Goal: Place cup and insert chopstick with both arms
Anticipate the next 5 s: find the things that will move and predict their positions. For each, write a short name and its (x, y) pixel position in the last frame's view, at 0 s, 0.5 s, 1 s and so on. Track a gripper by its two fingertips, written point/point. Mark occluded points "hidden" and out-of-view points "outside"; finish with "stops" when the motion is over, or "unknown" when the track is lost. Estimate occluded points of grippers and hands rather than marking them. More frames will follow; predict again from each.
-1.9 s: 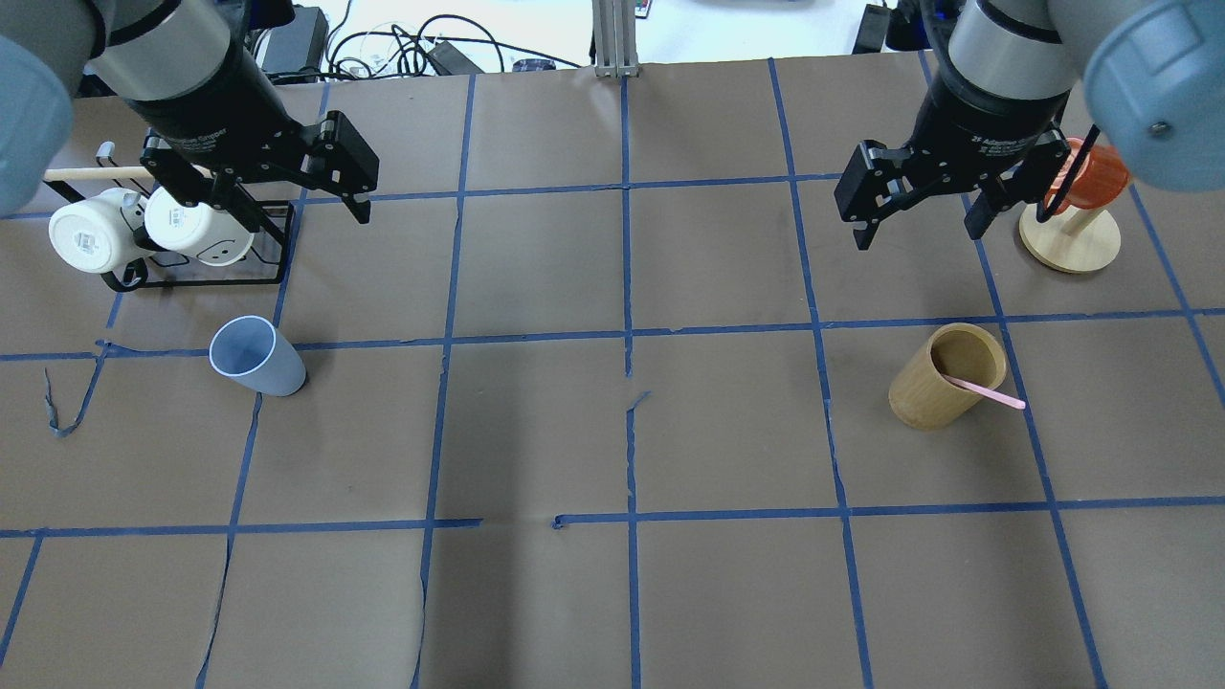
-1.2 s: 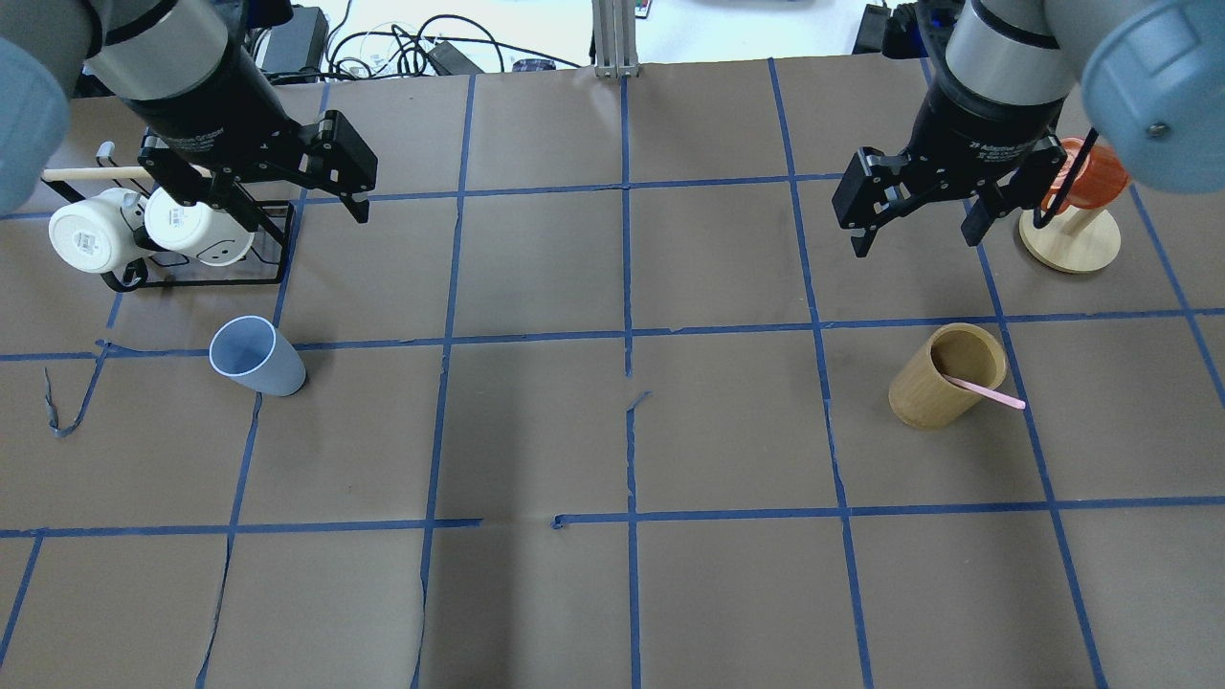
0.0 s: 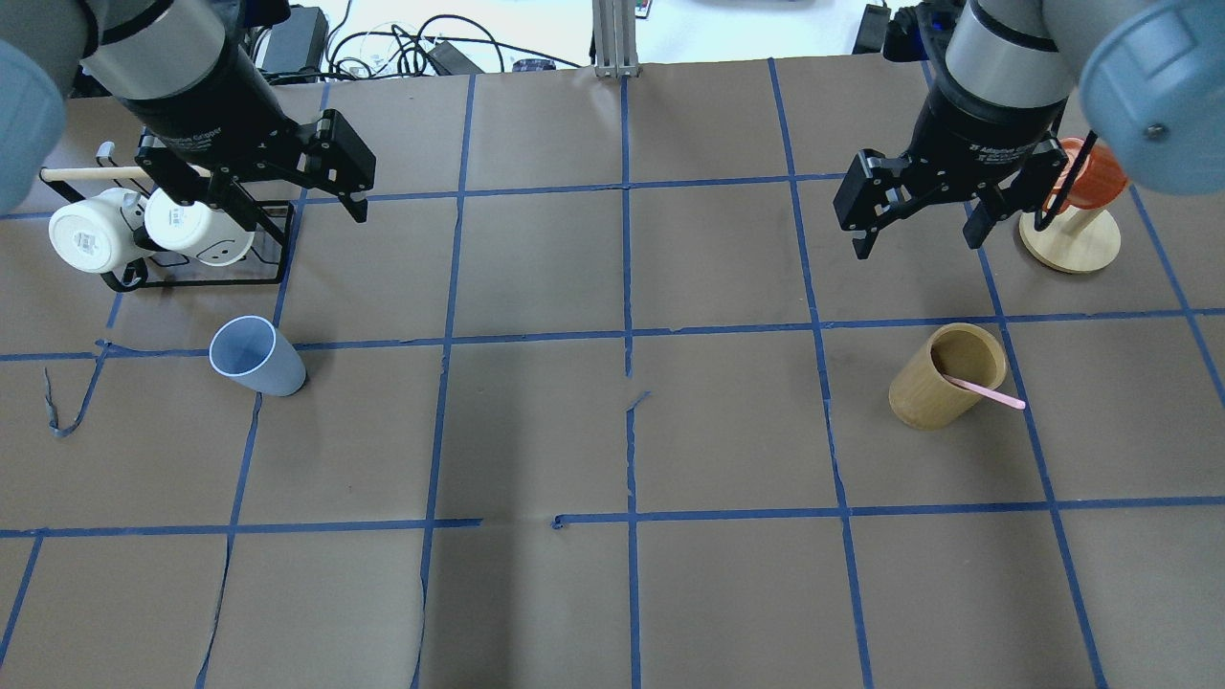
light blue cup: (258, 356) (258, 356) (258, 356) (258, 356) (258, 356) (258, 356) (258, 356) (269, 353) (358, 329) (512, 332) (591, 346)
pink chopstick: (976, 389) (976, 389) (976, 389) (976, 389) (976, 389) (976, 389) (976, 389) (976, 389) (976, 387) (985, 373) (985, 357)
robot's left gripper: (258, 223)/(359, 213) (257, 223)/(358, 213) (254, 223)/(355, 213) (259, 251)/(351, 247) (253, 333)/(327, 333) (253, 347)/(318, 349) (272, 352)/(301, 354) (279, 352)/(282, 353) (374, 316)/(378, 315) (551, 329)/(555, 329) (638, 340)/(642, 339)
robot's right gripper: (864, 248)/(966, 240) (865, 248)/(967, 239) (937, 268)/(1037, 272) (964, 374)/(1057, 391) (964, 403)/(1047, 419) (984, 408)/(1023, 416) (988, 405)/(1018, 411) (989, 406)/(1012, 411) (995, 407)/(1005, 409) (1006, 393)/(1015, 395) (1024, 372)/(1035, 375)

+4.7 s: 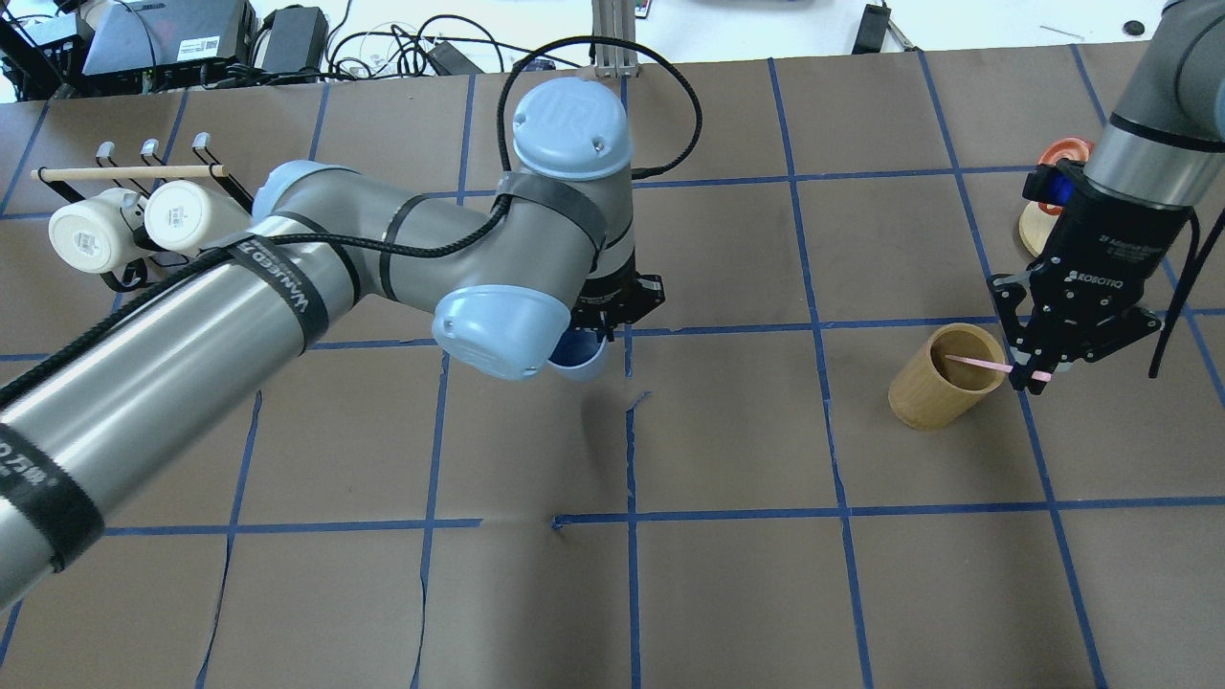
light blue cup: (576, 341) (601, 350) (624, 358) stops
pink chopstick: (990, 366) (983, 351) (972, 335) (899, 313) (824, 291) (706, 287) (649, 290) (632, 293) (637, 304) (654, 320) (660, 327)
robot's left gripper: (600, 333)/(604, 333) (647, 348)/(650, 347) (642, 353)/(658, 351) (597, 303)/(665, 293) (469, 242)/(557, 236) (300, 248)/(395, 252) (254, 236)/(354, 232) stops
robot's right gripper: (1017, 384)/(1026, 387) (1019, 362)/(1030, 365) (979, 341)/(989, 346) (908, 315)/(916, 323) (830, 275)/(837, 283) (697, 259)/(702, 268) (629, 262)/(634, 270) (617, 256)/(621, 264) (615, 266)/(622, 278) (630, 198)/(673, 270) (732, 177)/(809, 231)

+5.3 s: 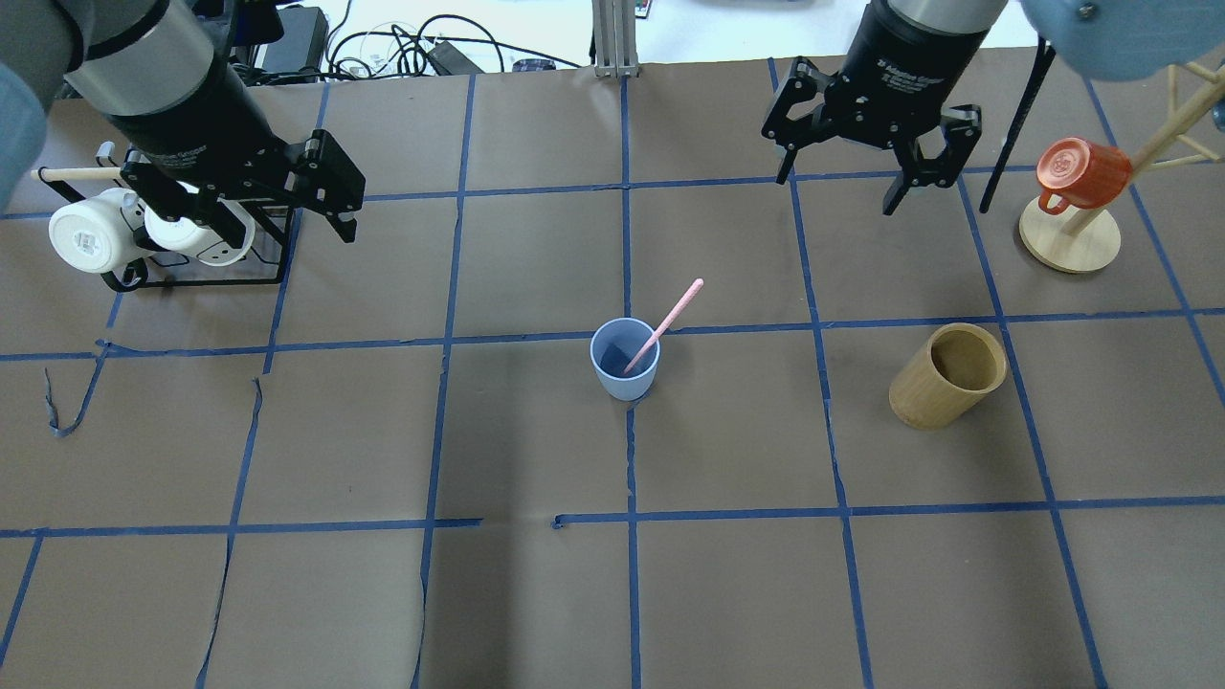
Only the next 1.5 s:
robot's right gripper: (783, 178)/(877, 209) (823, 182)/(923, 183) (838, 190)/(939, 187) (840, 189)/(941, 187)

